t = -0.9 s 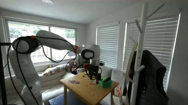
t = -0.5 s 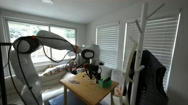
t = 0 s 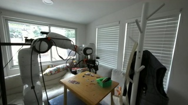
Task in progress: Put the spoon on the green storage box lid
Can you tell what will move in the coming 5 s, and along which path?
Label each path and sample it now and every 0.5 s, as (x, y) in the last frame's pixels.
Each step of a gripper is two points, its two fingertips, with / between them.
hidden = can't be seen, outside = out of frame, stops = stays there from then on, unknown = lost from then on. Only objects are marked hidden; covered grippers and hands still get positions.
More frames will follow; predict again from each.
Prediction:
gripper: (96, 74)/(91, 72) (94, 71)/(89, 70) (94, 71)/(89, 70) (93, 70)/(89, 69) (89, 71)/(87, 70) (88, 73)/(87, 71) (89, 75)/(89, 73) (90, 75)/(90, 74) stops

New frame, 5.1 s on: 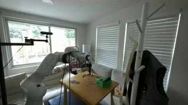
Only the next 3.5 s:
small spoon: (88, 75) (90, 73) (89, 73) (93, 74) (97, 76) (98, 77) stops
gripper: (90, 75)/(90, 74) (92, 73)/(92, 73) (92, 73)/(92, 73) (95, 74)/(95, 74) (99, 76)/(99, 76) (100, 77)/(100, 76) (101, 77)/(101, 76) (101, 73)/(101, 72)

